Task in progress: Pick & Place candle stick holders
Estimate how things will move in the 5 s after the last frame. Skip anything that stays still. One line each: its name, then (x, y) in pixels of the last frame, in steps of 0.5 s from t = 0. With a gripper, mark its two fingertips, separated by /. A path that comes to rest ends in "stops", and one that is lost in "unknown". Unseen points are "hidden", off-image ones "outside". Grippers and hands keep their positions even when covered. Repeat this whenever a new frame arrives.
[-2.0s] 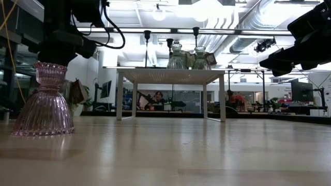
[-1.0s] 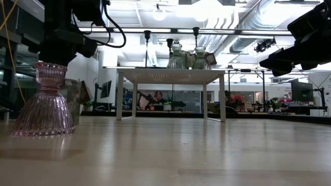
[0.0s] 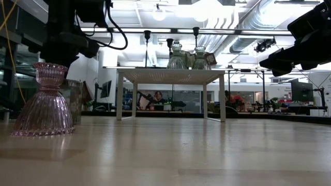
printed candle jar with tag: (62, 102) (64, 102) (75, 88) (87, 71) (102, 55) (128, 52) (138, 53) (145, 55) (148, 56) stops
robot's left gripper: (62, 82)/(62, 82) (64, 80)/(64, 80) (73, 68)/(73, 68) (83, 51)/(83, 51) (98, 41)/(98, 41) (125, 35)/(125, 35) (133, 42)/(133, 42) (139, 45)/(139, 45) (143, 49)/(143, 49) (142, 48)/(144, 48) (133, 35)/(137, 35)

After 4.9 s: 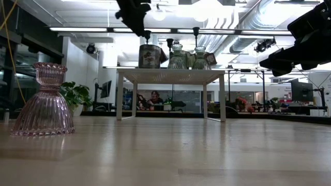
robot's left gripper: (136, 35)/(140, 35) (130, 46)/(134, 46) (138, 53)/(138, 53) (146, 59)/(146, 59) (144, 62)/(144, 62) (144, 61)/(144, 61) (146, 60)/(146, 60) (145, 62)/(145, 62) (145, 61)/(145, 61) (150, 62)/(150, 62) (143, 56)/(143, 56)

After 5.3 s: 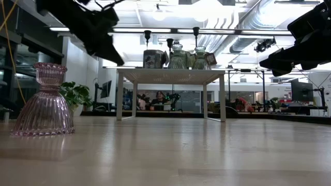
pink ribbed glass candlestick holder: (46, 101) (46, 101) (46, 101) (46, 101) (46, 101) (46, 101) (48, 99) (53, 96) (58, 93) (80, 80) (129, 54)
robot's left gripper: (122, 60)/(122, 60) (100, 53)/(100, 53) (48, 69)/(48, 69) (21, 86)/(15, 85) (38, 87)/(16, 81) (50, 83)/(32, 76) (64, 82)/(49, 75) (70, 82)/(56, 75) (68, 80)/(59, 76) (98, 65)/(96, 61) (143, 42)/(147, 39)

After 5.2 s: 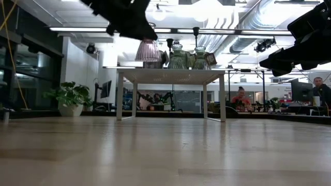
pink ribbed glass candlestick holder: (148, 44) (141, 51) (139, 55) (140, 56) stops
robot's left gripper: (147, 37)/(152, 35) (138, 44)/(144, 44) (135, 51)/(141, 50) (141, 53)/(146, 53) (140, 53)/(145, 53) (138, 53)/(146, 52) (138, 52)/(148, 52) (138, 49)/(149, 49) (136, 30)/(147, 30) (122, 40)/(128, 37) (112, 49)/(112, 40)

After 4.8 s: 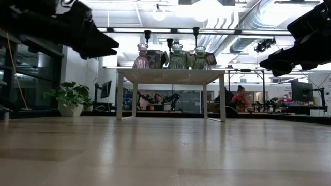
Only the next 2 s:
robot's left gripper: (116, 49)/(118, 43) (103, 47)/(101, 36) (92, 36)/(82, 25) (85, 47)/(73, 37) (88, 45)/(79, 36)

